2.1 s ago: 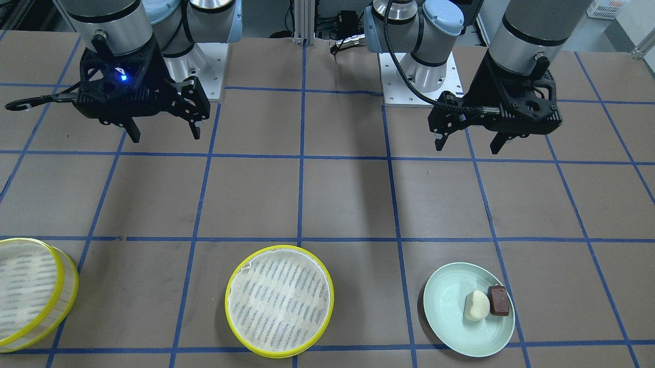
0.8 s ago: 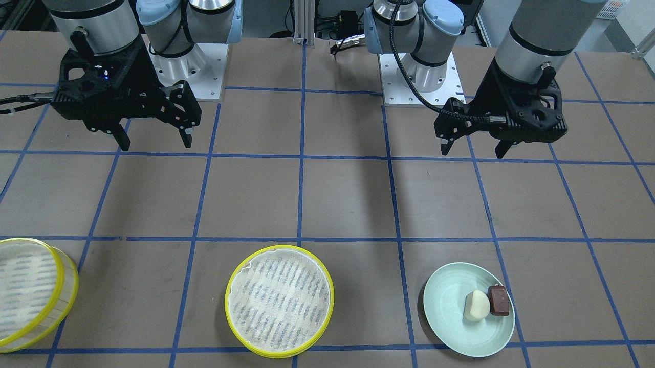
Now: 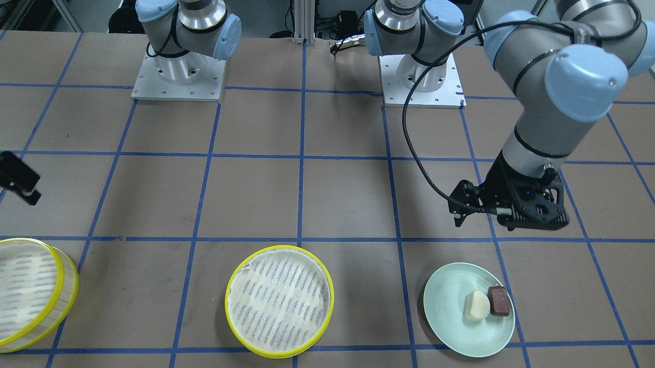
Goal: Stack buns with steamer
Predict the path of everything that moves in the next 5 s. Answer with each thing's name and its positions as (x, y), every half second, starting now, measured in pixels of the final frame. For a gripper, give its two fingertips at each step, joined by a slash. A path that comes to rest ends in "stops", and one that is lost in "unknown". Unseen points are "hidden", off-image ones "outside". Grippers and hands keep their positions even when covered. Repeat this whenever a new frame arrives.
yellow-rimmed steamer tray: (15, 294) (15, 294) (15, 294) (16, 291) (19, 284) (21, 276) (18, 269) (13, 262) (33, 255) (74, 258) (115, 265)
robot's left gripper: (505, 233)/(458, 229) (515, 284)/(471, 277) (508, 316)/(470, 307) (495, 322)/(464, 314) (482, 321)/(469, 317) (480, 329)/(476, 329) (414, 326)/(411, 327) (333, 316)/(330, 316) (308, 312)/(305, 313) (318, 306)/(293, 309) (337, 301)/(295, 303)
robot's right gripper: (19, 210)/outside outside outside outside outside outside outside outside outside (7, 245)/(2, 244) (44, 250)/(39, 248)

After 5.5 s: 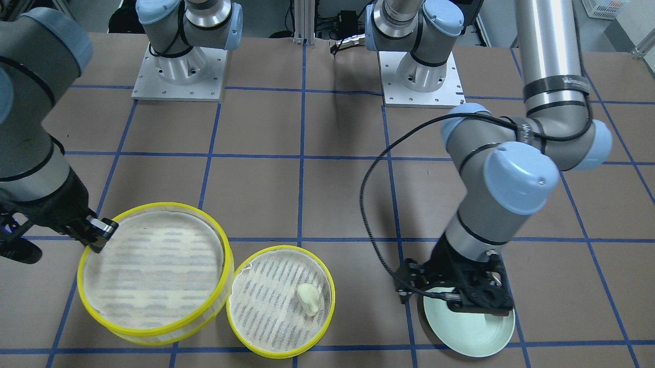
brown bun: hidden hidden hidden (498, 301) hidden hidden hidden hidden hidden (509, 266) (508, 265)
yellow-rimmed steamer tray: (156, 272) (203, 281) (251, 291) (276, 295) stops
robot's left gripper: (440, 301)/(395, 300) (516, 303)/(470, 298) (526, 311)/(484, 309) (516, 313)/(481, 312) (514, 314)/(483, 313) (500, 314)/(492, 314) (506, 317)/(500, 317) (505, 317)/(500, 317) (495, 304)/(490, 305) (515, 276)/(511, 277) (516, 272)/(511, 272)
robot's right gripper: (96, 247)/(91, 245) (178, 254)/(174, 252) (222, 272)/(219, 270) (230, 267)/(226, 266) stops

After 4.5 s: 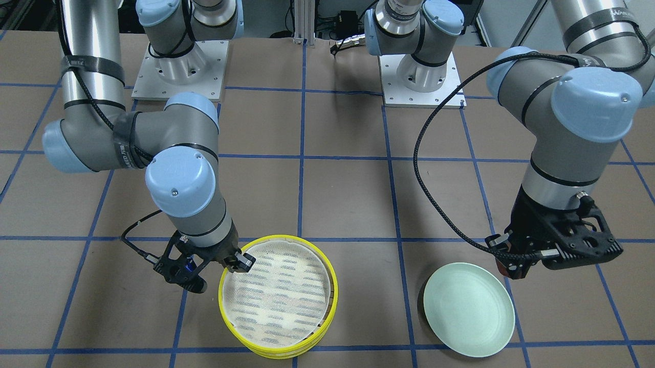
brown bun: (509, 266) (508, 265) (497, 264) (463, 266) (419, 269) (356, 273) (325, 281) (311, 291) (307, 297) stops
robot's left gripper: (515, 276)/(511, 277) (516, 272)/(511, 272) (515, 271)/(511, 272) (506, 274)/(502, 275) (411, 272)/(406, 273) (351, 272)/(347, 273) (325, 292)/(322, 293) (313, 300)/(307, 301) (330, 295)/(297, 302) (416, 261)/(366, 265) (482, 191)/(429, 196)
robot's right gripper: (232, 266)/(229, 264) (232, 266)/(229, 264) (241, 267)/(216, 254) (223, 210)/(181, 198) (182, 102)/(124, 94) (177, 101)/(116, 98) (154, 126)/(93, 126) (151, 121)/(89, 124) (144, 120)/(81, 121) (143, 116)/(79, 117) (159, 110)/(95, 112)

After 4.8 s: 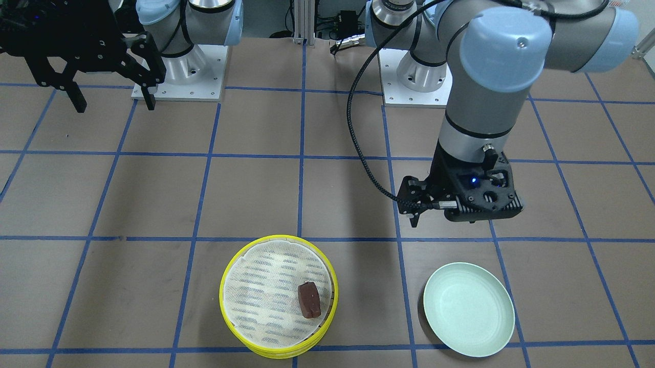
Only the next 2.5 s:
robot's left gripper: (465, 222)/(413, 226) (483, 167)/(431, 171) (476, 155)/(427, 155) stops
robot's right gripper: (150, 110)/(86, 111) (169, 112)/(107, 115) (177, 113)/(116, 116) (181, 115)/(121, 118) stops

